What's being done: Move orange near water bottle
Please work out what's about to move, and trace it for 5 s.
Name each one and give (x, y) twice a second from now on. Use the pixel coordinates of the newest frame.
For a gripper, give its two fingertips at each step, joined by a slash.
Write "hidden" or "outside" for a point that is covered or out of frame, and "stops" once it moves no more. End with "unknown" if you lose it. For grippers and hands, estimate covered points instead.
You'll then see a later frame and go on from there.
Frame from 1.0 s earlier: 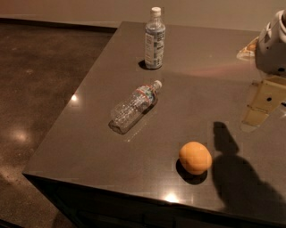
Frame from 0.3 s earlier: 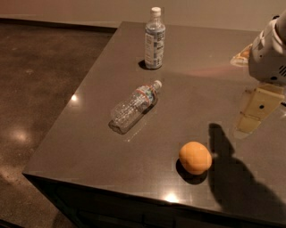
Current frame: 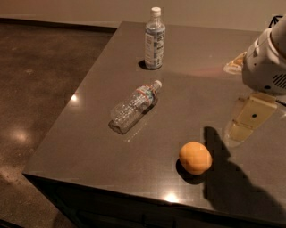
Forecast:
orange: (195, 158) (195, 158) (195, 158) (195, 158) (195, 158) (195, 158) (195, 158) (194, 156) (191, 149) (183, 135) (176, 122)
robot gripper: (231, 144)/(226, 69) (220, 158)/(219, 82) (216, 171)/(217, 96) (215, 182)/(214, 107) (214, 192)/(209, 116) (209, 197)/(201, 123) (204, 195)/(194, 132) (197, 176)/(192, 138) (192, 168)/(190, 132) (183, 154)/(184, 120) (173, 139)/(178, 109)

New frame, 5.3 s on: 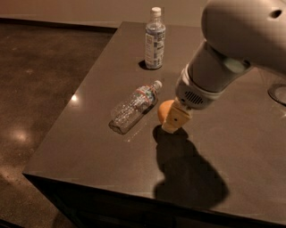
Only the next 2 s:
robot gripper: (167, 130)/(174, 102) (165, 126)/(175, 100) (164, 124)/(176, 99) (164, 126)/(177, 98) (164, 131)/(182, 94)

